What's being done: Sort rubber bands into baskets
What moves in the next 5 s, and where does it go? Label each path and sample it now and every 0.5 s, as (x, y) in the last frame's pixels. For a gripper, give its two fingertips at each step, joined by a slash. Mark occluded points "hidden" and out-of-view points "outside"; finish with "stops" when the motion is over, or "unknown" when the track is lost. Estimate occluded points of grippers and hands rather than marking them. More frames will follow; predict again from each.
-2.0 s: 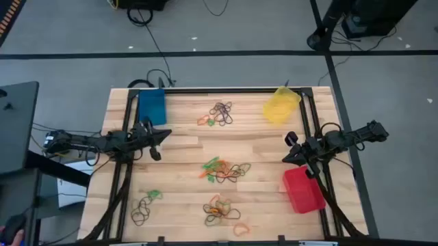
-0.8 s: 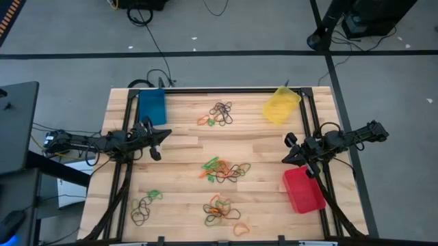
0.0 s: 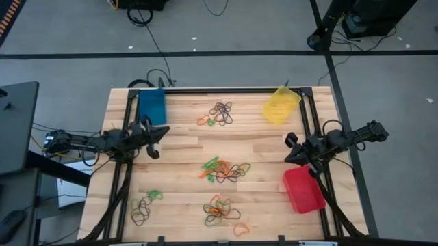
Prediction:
black rubber band: (223, 108) (223, 108) (223, 108) (223, 108) (223, 108) (223, 108) (225, 109) (232, 115) (239, 121) (244, 127) (242, 133)
black rubber band: (223, 115) (223, 115) (223, 115) (223, 115) (223, 115) (223, 115) (224, 116) (231, 120) (238, 124) (243, 129) (243, 135)
robot's left gripper: (170, 129)/(170, 129) (170, 127)/(170, 127) (177, 129)/(177, 129) (178, 119)/(179, 121) stops
robot's right gripper: (284, 160)/(283, 159) (275, 132)/(275, 131) (263, 129)/(264, 129) (242, 120)/(243, 119) (229, 116)/(231, 113) (226, 115)/(228, 111) (228, 115)/(229, 114) (244, 113)/(244, 113) (251, 112)/(251, 112) (243, 130)/(243, 128) (246, 136)/(247, 132)

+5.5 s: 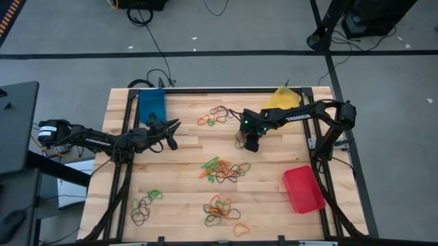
black rubber band: (241, 139) hidden hidden hidden (281, 113) hidden hidden hidden hidden (281, 113) (281, 113)
black rubber band: (242, 141) (242, 139) (243, 137) (244, 135) (244, 135) (244, 135) (244, 135) (246, 131) (249, 126) hidden hidden
robot's right gripper: (247, 139)/(249, 135) (254, 131)/(254, 131) (271, 105)/(271, 105) (284, 98)/(285, 97) (272, 109)/(276, 104) (242, 132)/(244, 127) (242, 133)/(244, 128) (244, 133)/(244, 133) (260, 114)/(260, 114) (281, 93)/(281, 93) (284, 108)/(286, 105)

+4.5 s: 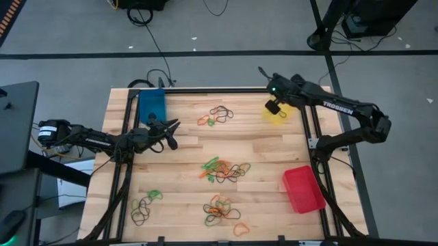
robot's right gripper: (281, 93)/(281, 93) (284, 108)/(286, 105) (262, 103)/(265, 100) (267, 111)/(269, 107) (248, 111)/(250, 108) (229, 119)/(231, 114) (231, 119)/(231, 116) (242, 117)/(242, 117) (260, 104)/(260, 104) (281, 97)/(281, 97) (288, 102)/(288, 102)

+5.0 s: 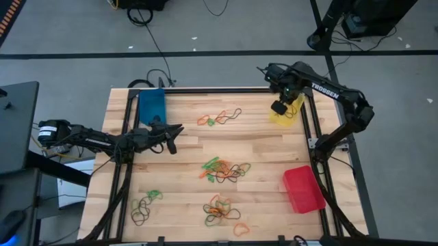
black rubber band: (229, 116) (229, 116) (229, 116) (229, 116) (229, 116) (231, 116) (242, 113) (271, 106) (286, 107) (285, 111) (286, 112)
robot's right gripper: (288, 102)/(288, 102) (284, 108)/(286, 105) (263, 107)/(267, 102) (243, 113)/(246, 108) (240, 112)/(242, 107) (243, 113)/(243, 113) (256, 106)/(256, 106) (282, 93)/(282, 93) (294, 96)/(294, 96) (286, 105)/(289, 103) (265, 106)/(267, 104)

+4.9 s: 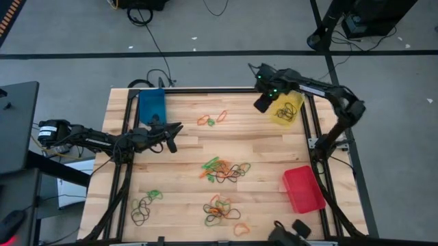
robot's left gripper: (182, 124)/(184, 126) (182, 124)/(184, 126) (183, 125)/(184, 128) (189, 131)/(190, 134) (187, 139)/(188, 141) (171, 162)/(173, 164) (155, 190)/(157, 192) (146, 196)/(148, 199) (143, 197)/(145, 199) (145, 199)/(145, 199) (143, 164)/(143, 164)
robot's right gripper: (264, 102)/(266, 100) (278, 113)/(280, 110) (247, 114)/(248, 112) (236, 132)/(236, 129) (231, 133)/(231, 130) (234, 137)/(235, 134) (233, 139)/(233, 136) stops

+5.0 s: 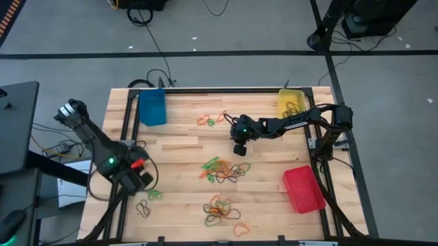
robot's left gripper: (143, 164)/(143, 164) (145, 132)/(145, 133) (152, 114)/(152, 114) (147, 96)/(147, 96) (146, 91)/(147, 91) (147, 96)/(148, 97) (151, 105)/(156, 108) (146, 105)/(152, 107) (154, 125)/(159, 129) (159, 111)/(164, 114) (159, 109)/(163, 111)

